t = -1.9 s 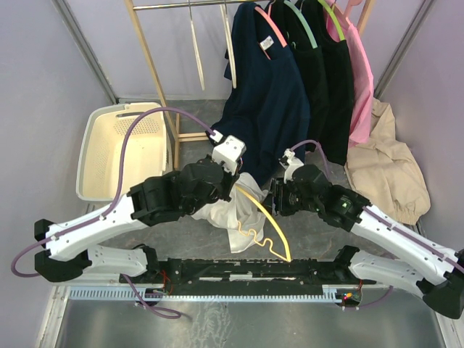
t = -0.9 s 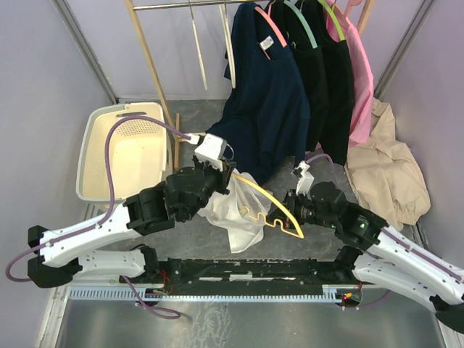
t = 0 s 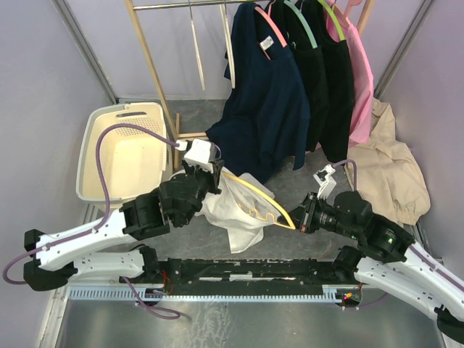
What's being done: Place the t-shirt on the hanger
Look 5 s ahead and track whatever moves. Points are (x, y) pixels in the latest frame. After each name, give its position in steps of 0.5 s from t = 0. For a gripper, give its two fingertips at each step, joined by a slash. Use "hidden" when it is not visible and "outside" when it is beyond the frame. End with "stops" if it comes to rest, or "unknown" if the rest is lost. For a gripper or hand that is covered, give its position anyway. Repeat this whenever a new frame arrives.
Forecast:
yellow hanger: (229, 188) (226, 188) (225, 187) (227, 186) (227, 187) (218, 185) (211, 182) (214, 187) (221, 199) (224, 203) (225, 204)
robot's left gripper: (220, 159)/(220, 159) (215, 160)/(215, 160) (214, 158)/(214, 158) (218, 157)/(218, 157) (217, 160)/(217, 160) (212, 160)/(212, 160) (195, 155)/(195, 155) (204, 160)/(204, 160) (218, 168)/(218, 168) (224, 171)/(224, 171) (224, 172)/(224, 172)
robot's right gripper: (278, 219)/(278, 219) (284, 219)/(284, 219) (287, 221)/(287, 221) (284, 224)/(284, 224) (285, 226)/(285, 226) (290, 226)/(290, 226) (295, 234)/(295, 234) (295, 216)/(313, 217) (278, 202)/(296, 200) (249, 203)/(262, 201) (241, 197)/(255, 197)

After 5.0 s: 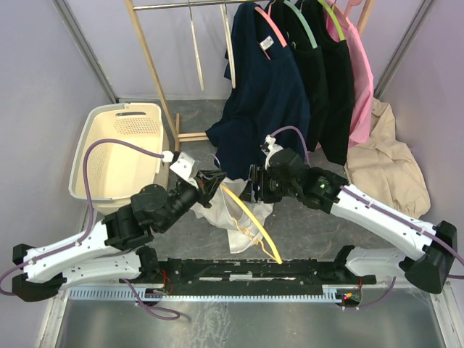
white t-shirt: (233, 210) (232, 210) (231, 210) (233, 210) (234, 210) (234, 210) (231, 211) (232, 206) (232, 199) (232, 193) (227, 190)
yellow hanger: (225, 204) (226, 202) (228, 198) (227, 191) (221, 191) (219, 190) (217, 193) (221, 188) (225, 178) (227, 165) (222, 161)
robot's left gripper: (224, 172)/(224, 172) (225, 170)/(225, 170) (225, 167)/(225, 167) (220, 161)/(220, 161) (212, 163)/(212, 163) (208, 164)/(208, 164) (205, 167)/(205, 167) (207, 163)/(207, 163) (212, 147)/(212, 147) (216, 134)/(216, 134) (216, 129)/(216, 129)
robot's right gripper: (241, 197)/(255, 196) (252, 203)/(252, 203) (257, 211)/(257, 211) (260, 219)/(260, 219) (272, 220)/(272, 220) (279, 219)/(279, 219) (287, 217)/(287, 217) (294, 211)/(294, 211) (302, 198)/(302, 198) (306, 186)/(306, 186) (282, 189)/(282, 189)

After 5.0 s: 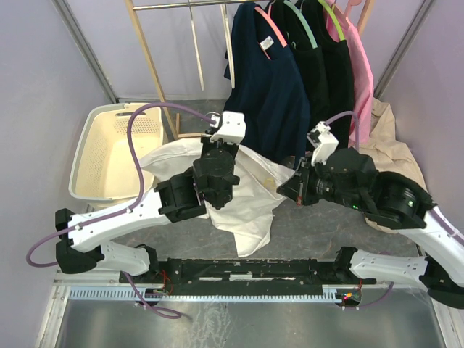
white t-shirt: (226, 190) (227, 195) (225, 200) (224, 205) (224, 207) (226, 208) (238, 211) (238, 209) (236, 205) stops
yellow hanger: (221, 160) (219, 167) (215, 176) (212, 183) (212, 187) (212, 187) (212, 185) (209, 178) (210, 173) (212, 168) (216, 171)
robot's left gripper: (217, 130)/(217, 130) (218, 140)/(218, 140) (210, 149)/(210, 149) (208, 157)/(208, 157) (213, 159)/(213, 159) (213, 161)/(213, 161) (210, 156)/(210, 156) (205, 148)/(205, 148) (204, 140)/(204, 140) (209, 137)/(209, 137) (215, 141)/(215, 141)
robot's right gripper: (280, 188)/(280, 188) (258, 190)/(268, 187) (281, 199)/(298, 189) (296, 216)/(310, 205) (273, 233)/(281, 217) (284, 227)/(284, 227) (299, 228)/(299, 228) (298, 229)/(298, 229) (302, 223)/(302, 223) (300, 219)/(300, 219) (301, 219)/(305, 215)

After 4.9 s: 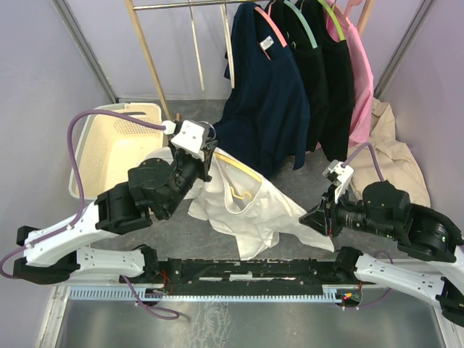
white t-shirt: (236, 202) (235, 206) (240, 208) (244, 211) (249, 214) (259, 220) (269, 215) (277, 212) (283, 218) (286, 221) (287, 222)
yellow hanger: (215, 170) (222, 178) (229, 183) (236, 184) (244, 187) (255, 193) (279, 187) (290, 187) (295, 194) (298, 198) (300, 200)
robot's left gripper: (214, 140)/(214, 140) (225, 149)/(225, 149) (235, 154)/(235, 154) (244, 157)/(244, 157) (255, 161)/(255, 161) (252, 153)/(262, 161) (216, 162)/(229, 170) (191, 171)/(210, 181) (190, 175)/(210, 186) (200, 178)/(214, 185) (204, 173)/(204, 173)
robot's right gripper: (299, 218)/(301, 216) (307, 217)/(315, 206) (284, 220)/(291, 208) (280, 219)/(288, 208) (284, 216)/(285, 215) (294, 221)/(296, 220) (314, 216)/(316, 215) (333, 223)/(334, 221) (339, 232)/(340, 230) (341, 235)/(342, 233) (342, 237)/(343, 235)

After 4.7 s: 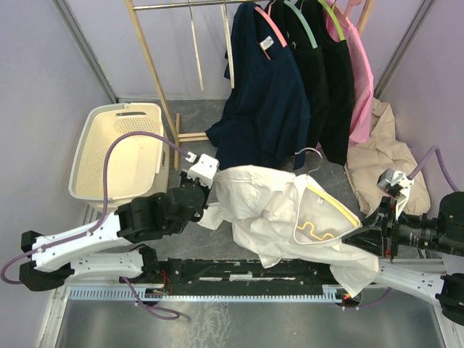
white t-shirt: (287, 222) (287, 223) (287, 224) (284, 223) (282, 221) (279, 220) (276, 220) (280, 222) (282, 223) (269, 220) (256, 217)
yellow hanger: (299, 199) (300, 201) (300, 202) (298, 202) (297, 202) (292, 205) (289, 206) (290, 200) (283, 194) (260, 188) (237, 182)
robot's left gripper: (207, 178)/(208, 178) (202, 175)/(208, 178) (200, 182)/(215, 194) (216, 192)/(216, 192) (197, 172)/(197, 172) (190, 147)/(190, 147) (180, 144)/(180, 144) (177, 151)/(177, 151) (166, 151)/(178, 153) (187, 145)/(199, 149) (203, 154)/(215, 158)
robot's right gripper: (342, 236)/(343, 234) (342, 237)/(343, 235) (343, 240)/(344, 238) (342, 241)/(343, 238) (341, 238)/(342, 236) (336, 244)/(336, 241) (331, 245)/(332, 242) (335, 235)/(335, 232) (325, 227)/(326, 224) (294, 210)/(296, 208) (269, 203)/(270, 202)

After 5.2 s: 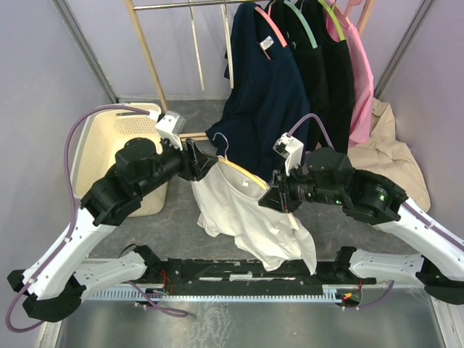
white t-shirt: (252, 216) (249, 215) (247, 215) (248, 215) (253, 212) (257, 193) (253, 192) (245, 191) (242, 196) (242, 200) (242, 202)
yellow hanger: (231, 180) (225, 179) (223, 179) (224, 180) (228, 176) (230, 151) (227, 152) (225, 156) (224, 165) (220, 170) (220, 172)
robot's left gripper: (205, 153)/(217, 158) (211, 151)/(223, 156) (219, 151)/(227, 153) (223, 156)/(223, 156) (225, 148)/(225, 148) (224, 120)/(224, 120) (221, 124)/(221, 124) (220, 126)/(220, 126) (218, 141)/(218, 141) (214, 146)/(214, 146) (216, 148)/(216, 148)
robot's right gripper: (261, 201)/(263, 199) (255, 200)/(256, 199) (252, 200)/(253, 198) (252, 196)/(253, 195) (256, 188)/(265, 179) (295, 179)/(310, 166) (320, 189)/(335, 177) (332, 184)/(352, 174) (321, 178)/(341, 169) (311, 193)/(329, 178) (313, 187)/(325, 177)

